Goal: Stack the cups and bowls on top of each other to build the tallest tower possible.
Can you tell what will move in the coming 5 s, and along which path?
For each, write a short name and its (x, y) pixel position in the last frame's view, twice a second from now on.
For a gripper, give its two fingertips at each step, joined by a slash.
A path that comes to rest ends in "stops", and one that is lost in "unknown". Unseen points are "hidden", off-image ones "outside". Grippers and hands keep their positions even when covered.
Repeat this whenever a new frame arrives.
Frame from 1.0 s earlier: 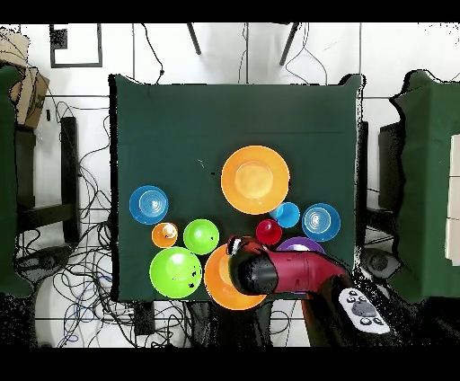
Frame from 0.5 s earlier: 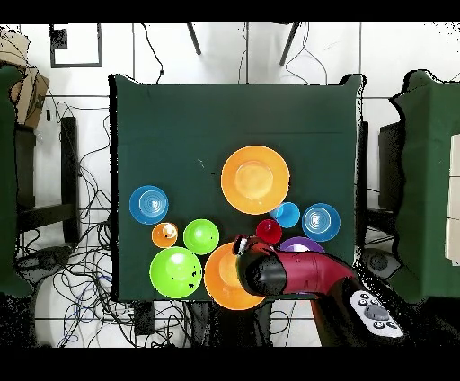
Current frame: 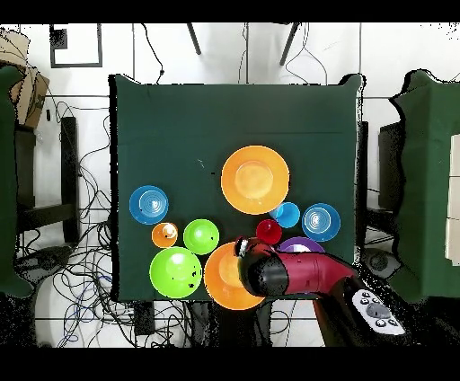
red cup: (268, 231) (268, 231) (269, 230) (272, 227) (275, 223) (270, 229) stops
light blue cup: (285, 215) (286, 214) (286, 214) (288, 211) (297, 197) (299, 196) stops
gripper: (245, 241)/(259, 244) (242, 240)/(255, 242) (243, 238)/(256, 241) (247, 236)/(260, 239) (255, 229)/(268, 232) (251, 227)/(264, 230) (250, 226)/(263, 228) (247, 226)/(261, 229) (237, 230)/(250, 232) (237, 231)/(250, 233) (244, 226)/(257, 228)

